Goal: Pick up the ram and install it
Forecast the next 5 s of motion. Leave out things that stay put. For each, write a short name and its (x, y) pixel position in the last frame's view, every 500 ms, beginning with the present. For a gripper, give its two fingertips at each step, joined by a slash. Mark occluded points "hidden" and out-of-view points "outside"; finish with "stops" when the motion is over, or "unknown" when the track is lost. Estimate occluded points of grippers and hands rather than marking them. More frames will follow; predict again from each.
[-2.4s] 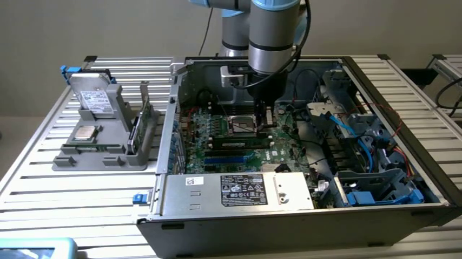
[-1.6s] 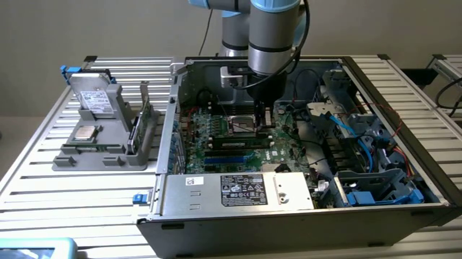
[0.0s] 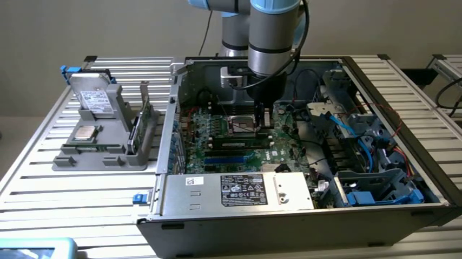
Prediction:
gripper: (260, 138)/(260, 138) (260, 138)/(260, 138) (259, 138)/(259, 138) (258, 137)/(258, 137) (253, 136)/(253, 136) (245, 137)/(245, 137) (239, 137)/(239, 137) (238, 137)/(238, 137) (236, 137)/(236, 137) stops

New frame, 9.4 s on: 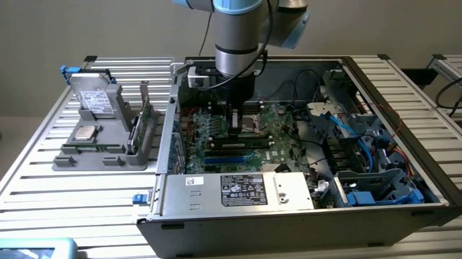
gripper: (233, 139)/(233, 139) (235, 133)/(235, 133) (241, 131)/(241, 131) (247, 130)/(247, 130) stops

